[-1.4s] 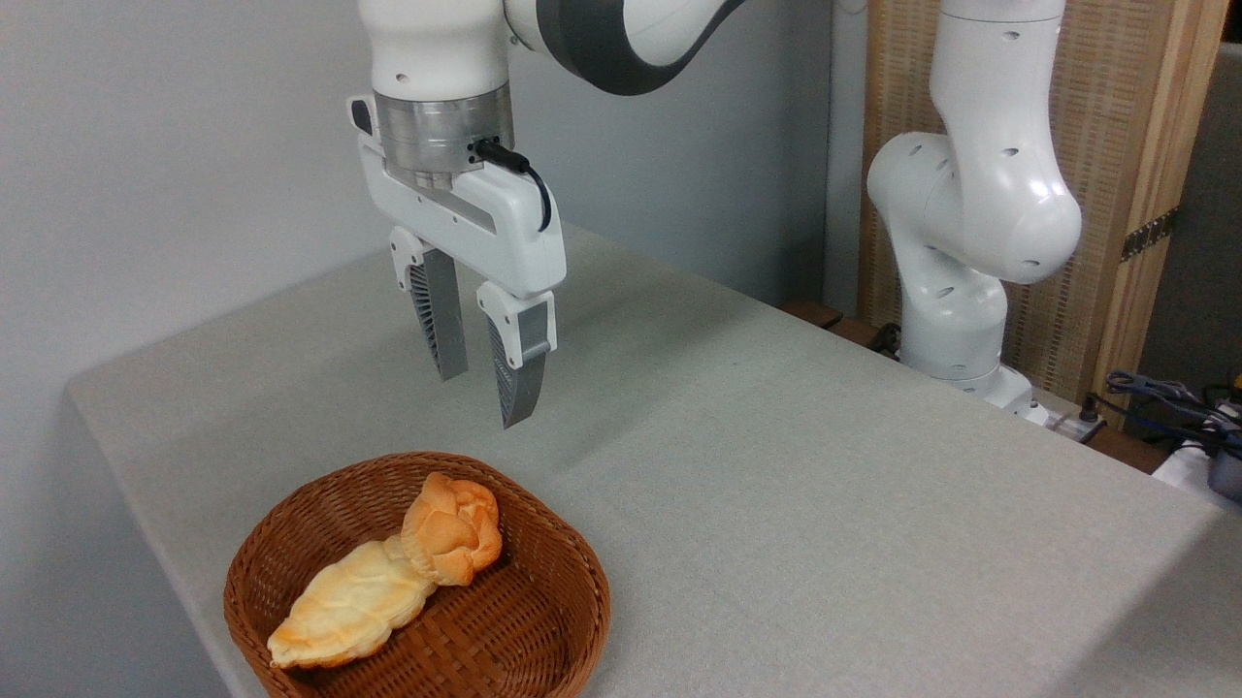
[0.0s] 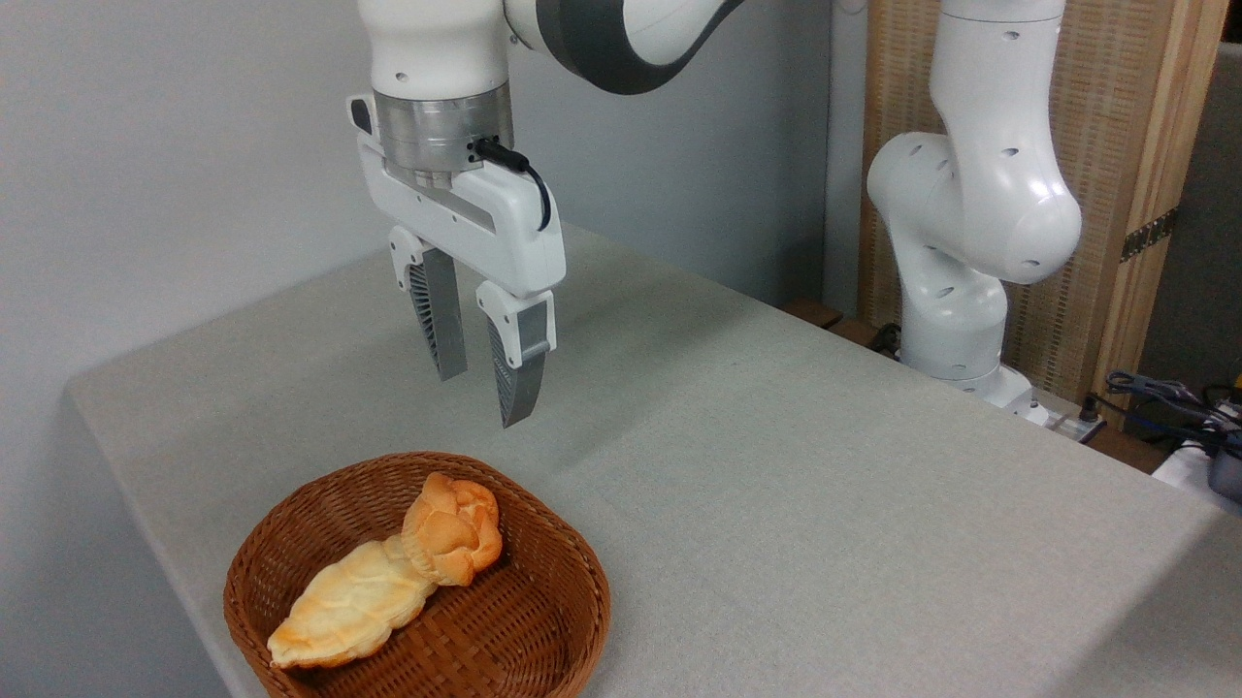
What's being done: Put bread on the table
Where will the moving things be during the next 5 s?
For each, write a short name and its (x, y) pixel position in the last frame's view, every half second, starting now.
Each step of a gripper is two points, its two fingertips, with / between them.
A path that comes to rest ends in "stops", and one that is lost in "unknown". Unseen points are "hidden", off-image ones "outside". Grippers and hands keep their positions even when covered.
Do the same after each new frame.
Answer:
robot gripper: (452, 376)/(516, 423) (452, 376)/(516, 423) (452, 376)/(516, 423) (452, 376)/(516, 423) (439, 382)/(504, 430) (426, 388)/(491, 437) (412, 452)/(480, 502) (420, 497)/(485, 547) (423, 509)/(487, 559) (434, 513)/(479, 549) (424, 503)/(465, 536)

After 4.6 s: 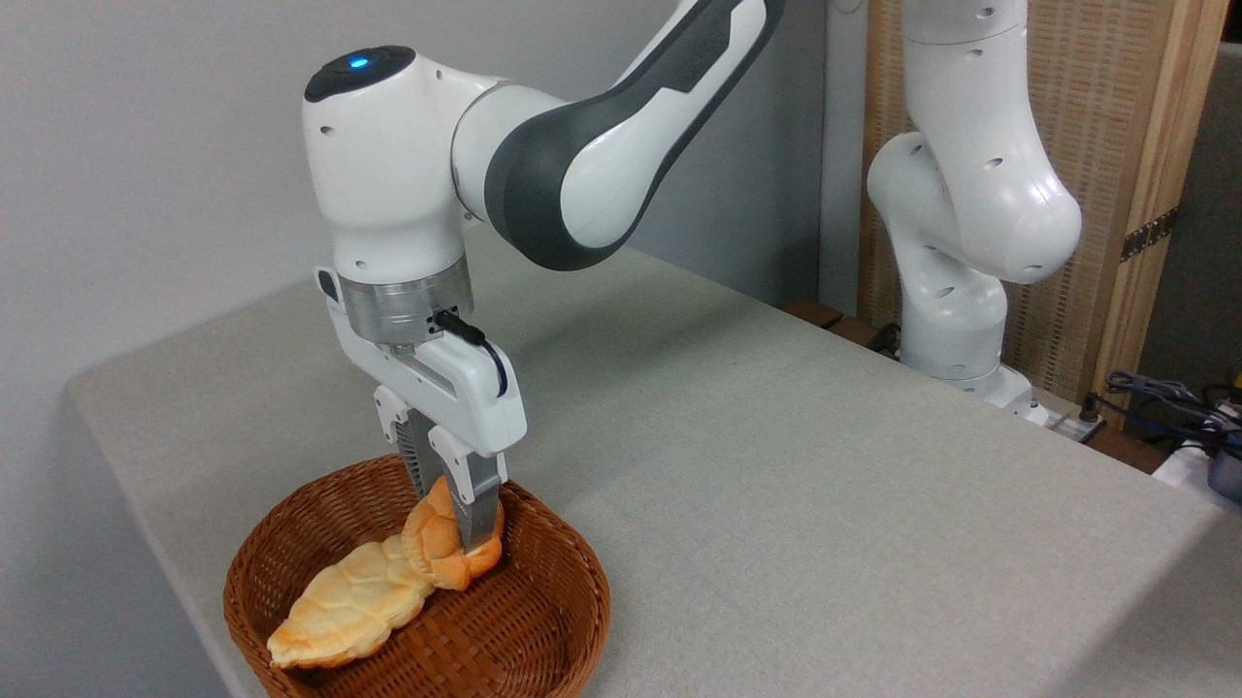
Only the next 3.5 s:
round orange knotted bread roll: (452, 533) (439, 523) (439, 459) (485, 403) (519, 413) (527, 423) (521, 439) (508, 444)
robot gripper: (437, 514)/(477, 547) (421, 500)/(462, 533) (423, 436)/(466, 471) (468, 386)/(508, 417) (500, 397)/(538, 423) (507, 404)/(548, 432) (491, 394)/(541, 432) (444, 363)/(499, 405)

